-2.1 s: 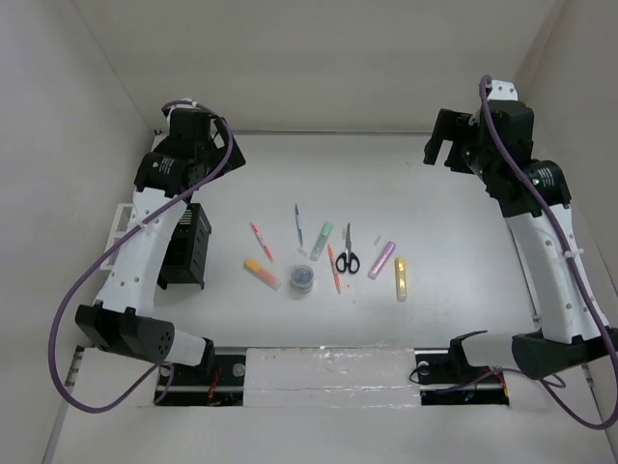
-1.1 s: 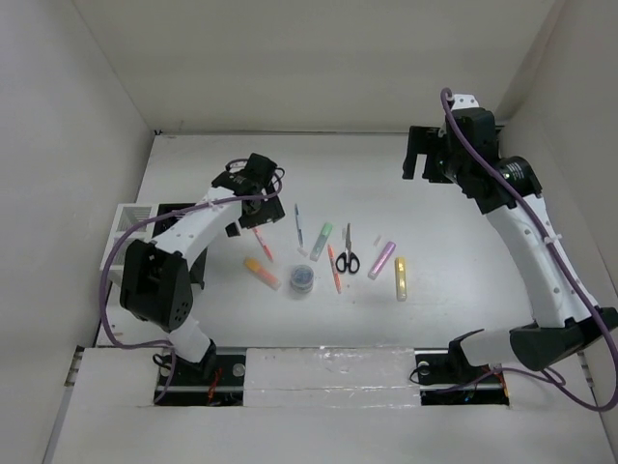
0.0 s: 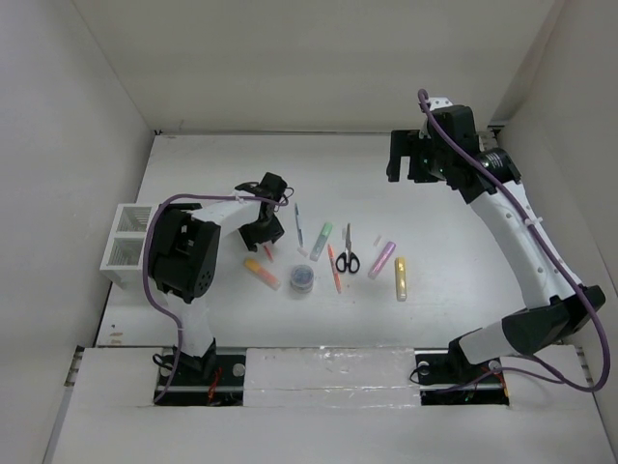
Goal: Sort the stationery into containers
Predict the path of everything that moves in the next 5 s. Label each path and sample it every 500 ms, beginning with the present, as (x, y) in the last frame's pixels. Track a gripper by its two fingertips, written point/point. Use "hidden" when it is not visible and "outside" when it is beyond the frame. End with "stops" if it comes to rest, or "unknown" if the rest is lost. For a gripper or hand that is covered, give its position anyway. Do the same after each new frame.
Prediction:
red pen: (262, 242) (260, 243) (260, 243) (256, 184) (249, 167) (250, 167) (252, 171) stops
robot's left gripper: (257, 249)/(271, 242) (260, 248)/(264, 246) (261, 247)/(263, 246) (261, 190)/(263, 189) (245, 172)/(247, 170) (253, 172)/(255, 171) (255, 177)/(257, 176) (258, 178)/(260, 177) stops
robot's right gripper: (390, 170)/(427, 169) (389, 170)/(426, 168) (380, 171)/(414, 168) (320, 211)/(344, 200) (303, 228)/(313, 221) (304, 241)/(314, 234) (302, 252)/(310, 245) (301, 257)/(309, 250) (300, 257)/(308, 251) (301, 254)/(305, 251) (304, 252)/(304, 252)

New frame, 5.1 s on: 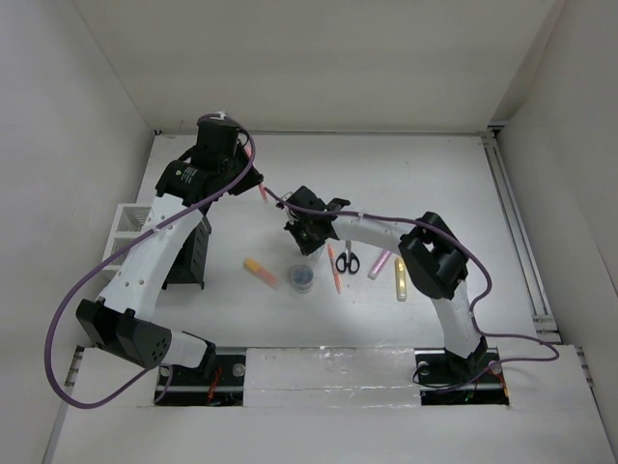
red pen: (255, 174) (277, 178) (299, 183) (318, 187) stops
robot's left gripper: (259, 179)/(261, 178) (267, 170)/(269, 169) (300, 182)/(302, 181) (318, 193)/(320, 193) stops
robot's right gripper: (305, 251)/(305, 251) (314, 202)/(314, 202) (355, 142)/(355, 142) (338, 120)/(338, 120) (327, 137)/(327, 137) (332, 142)/(332, 143) (336, 133)/(336, 133) (334, 136)/(334, 136) (329, 140)/(329, 140) stops

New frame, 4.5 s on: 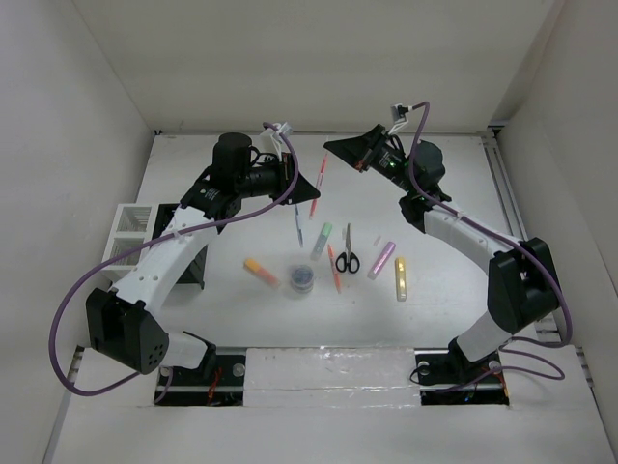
red pen: (318, 186) (318, 186) (318, 186) (318, 186) (318, 186) (318, 186) (318, 183) (322, 178) (323, 173) (321, 168) (318, 169)
robot's left gripper: (318, 192)/(320, 193) (318, 193)/(320, 193) (318, 193)/(320, 193) (318, 193)/(320, 193) (318, 192)/(319, 193) (318, 192)/(320, 192) (317, 191)/(319, 191) (322, 182)/(323, 183) (326, 172)/(328, 172) (320, 173)/(321, 174) (316, 178)/(318, 178)

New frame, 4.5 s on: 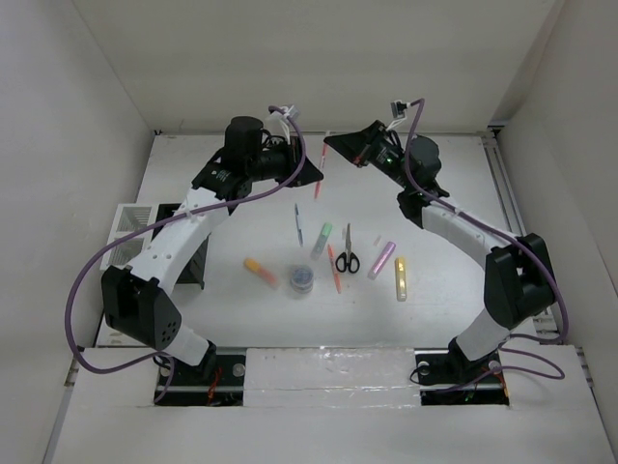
red pen: (321, 168) (318, 169) (316, 170) (313, 166) (296, 150) (270, 137) hidden (154, 192) (156, 191) (162, 196) hidden
clear pinkish pen cap: (326, 136) (324, 138) (322, 139) (319, 136) (297, 120) (265, 108) hidden (141, 176) (143, 176) (150, 183) hidden
robot's left gripper: (320, 173)/(321, 174) (316, 178)/(318, 178) (315, 180)/(316, 180) (312, 171)/(313, 171) (304, 162)/(306, 162) (272, 145)/(274, 145) (201, 167)/(204, 165) (159, 193)/(161, 191) (168, 199)/(169, 198) (173, 210)/(174, 209) (175, 219)/(178, 215)
robot's right gripper: (326, 141)/(326, 141) (324, 147)/(324, 147) (321, 148)/(321, 148) (312, 158)/(314, 158) (322, 154)/(328, 156) (348, 153)/(360, 149) (337, 165)/(352, 155) (308, 209)/(321, 188) (306, 223)/(319, 200) (306, 225)/(319, 201) (301, 226)/(313, 202)

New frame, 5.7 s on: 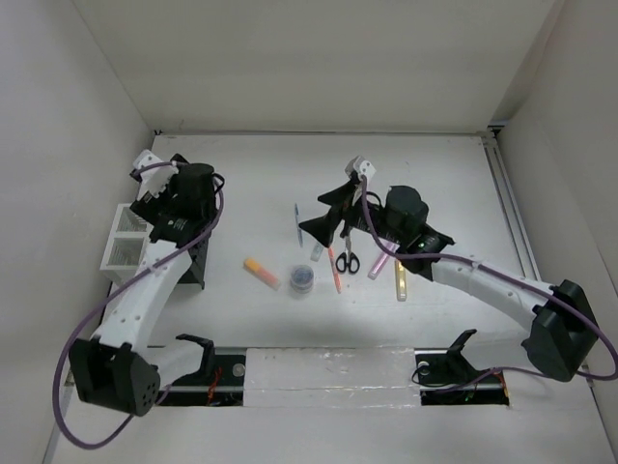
blue pen: (298, 225) (298, 225) (298, 225) (298, 225) (297, 225) (294, 224) (281, 212) hidden hidden (264, 228) (264, 229)
robot's left gripper: (153, 208)/(180, 178) (228, 189)/(266, 175) (265, 207)/(297, 200) (279, 218)/(307, 214) (287, 230)/(305, 228) (295, 228)/(296, 228) (282, 211)/(284, 210) (261, 222)/(263, 222) (259, 228)/(262, 228) (264, 228)/(266, 228) (265, 230)/(268, 229)
robot's right gripper: (300, 222)/(318, 198) (345, 205)/(378, 202) (382, 200)/(417, 206) (375, 204)/(409, 206) (376, 204)/(410, 206) (380, 204)/(414, 207) (378, 231)/(411, 233) (375, 231)/(401, 235) (364, 228)/(384, 233) (364, 231)/(383, 237) (369, 233)/(386, 238)

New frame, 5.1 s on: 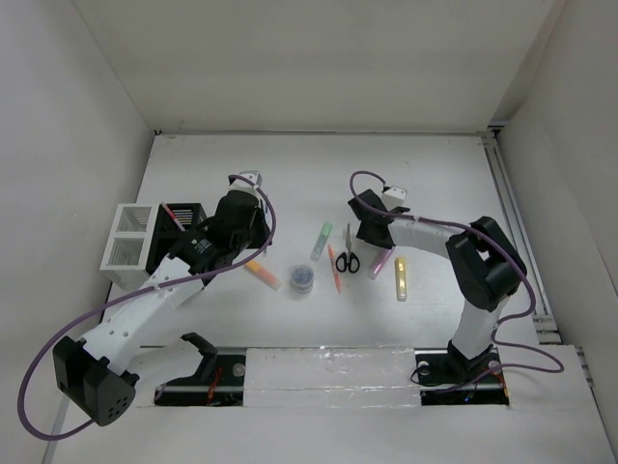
blue pen: (265, 229) (265, 229) (273, 230) (301, 232) (317, 233) (318, 230) (318, 229) (318, 228) (316, 225) (314, 223) (309, 224)
clear bluish pen cap: hidden hidden hidden hidden (338, 179) (332, 184) (330, 187) (327, 188) (327, 188) (322, 190) (316, 190)
robot's left gripper: (266, 230)/(268, 230) (266, 230)/(268, 230) (268, 231)/(270, 231) (302, 239)/(304, 240) (316, 238)/(317, 239) (316, 235)/(317, 236) (316, 233)/(317, 234) (316, 233)/(317, 234) (313, 230)/(314, 231) (314, 226)/(315, 227) (307, 226)/(308, 227)
robot's right gripper: (369, 234)/(385, 240) (374, 235)/(377, 236) (368, 234)/(369, 235) (355, 170)/(356, 170) (341, 172)/(341, 172) (336, 176)/(336, 176) (335, 178)/(335, 178) (331, 179)/(332, 179) (330, 180)/(330, 180) (323, 186)/(323, 186) (315, 189)/(316, 188)

